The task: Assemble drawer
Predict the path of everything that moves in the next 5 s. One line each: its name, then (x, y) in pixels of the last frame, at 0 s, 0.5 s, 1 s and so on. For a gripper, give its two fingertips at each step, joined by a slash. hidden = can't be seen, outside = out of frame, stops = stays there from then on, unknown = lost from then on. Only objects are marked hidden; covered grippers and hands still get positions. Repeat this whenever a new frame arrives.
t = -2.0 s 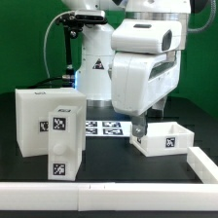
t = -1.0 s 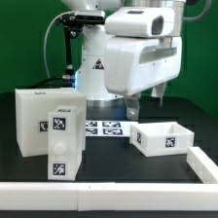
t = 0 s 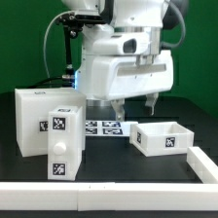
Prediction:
shallow white drawer tray: (162, 139) (159, 139) (153, 138) (153, 125) (152, 130) stops
gripper: (124, 119)/(146, 114) (121, 141)/(140, 135) (131, 138)/(132, 138) (132, 125)/(133, 125) (132, 131)/(133, 130) (123, 126)/(139, 121) (119, 111)/(139, 106) (111, 95)/(130, 92) (114, 80)/(134, 80) (114, 79)/(128, 81) (119, 82)/(125, 82)

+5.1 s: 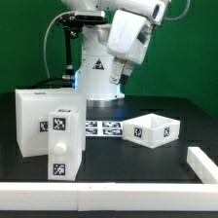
gripper: (115, 83)/(121, 83) (124, 82)/(119, 83) (113, 96)/(108, 95) (116, 102)/(113, 101) (102, 115)/(99, 110) (104, 119)/(101, 113) (88, 120)/(81, 112) (87, 125)/(80, 116) (80, 125)/(73, 116) (77, 121)/(76, 120) (77, 121)/(77, 120)

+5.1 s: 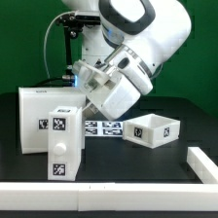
large white drawer housing: (52, 119) (59, 100) (66, 81) (78, 76) (95, 81) (111, 87) (121, 87) (134, 92) (140, 102) (135, 106) (149, 122)
gripper: (77, 120)/(77, 120) (93, 82)/(93, 82) (93, 75)/(93, 75) (87, 63)/(87, 62) (98, 68)/(98, 68) (113, 72)/(113, 72) (133, 69)/(133, 68) (132, 71)/(132, 70) (141, 86)/(141, 86) (132, 90)/(132, 89) (150, 114)/(150, 112)

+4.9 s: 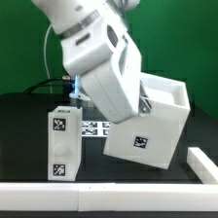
large white drawer housing: (146, 119) (159, 131) (154, 144) (154, 144) (154, 144) (154, 144) (154, 144) (154, 144) (154, 144) (157, 144) (160, 143)
gripper: (145, 109)/(145, 108) (154, 124)/(154, 123) (145, 132)/(148, 118) (138, 131)/(144, 109) (150, 97)/(159, 82) (126, 87)/(144, 76) (112, 87)/(146, 74) (120, 96)/(160, 88) (101, 105)/(140, 99) (115, 115)/(144, 112) (126, 115)/(129, 114)

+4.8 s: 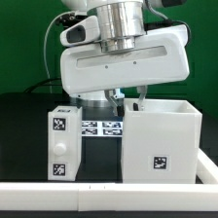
large white drawer housing: (161, 145) (159, 140) (158, 139) (138, 142) (152, 144) (166, 146) (179, 148) (181, 149) stops
gripper: (123, 115)/(135, 114) (119, 115)/(121, 114) (120, 116)/(122, 116) (126, 120)/(127, 119) (142, 123)/(142, 123) (162, 125)/(161, 125) (187, 127)/(186, 126) (190, 129)/(189, 128) (194, 126)/(184, 119) (177, 93)/(164, 87) (152, 90)/(125, 85)

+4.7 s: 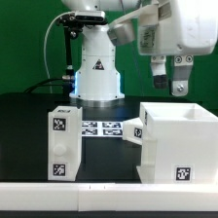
gripper: (177, 93)/(161, 88) (152, 94)/(126, 87) (111, 94)/(116, 86) (104, 97)/(128, 88) (56, 95)/(103, 86) (45, 93)/(92, 82) (31, 100)/(72, 90) (20, 110)/(62, 100) (19, 110)/(62, 101) (25, 111)/(66, 102) (31, 113)/(70, 102)

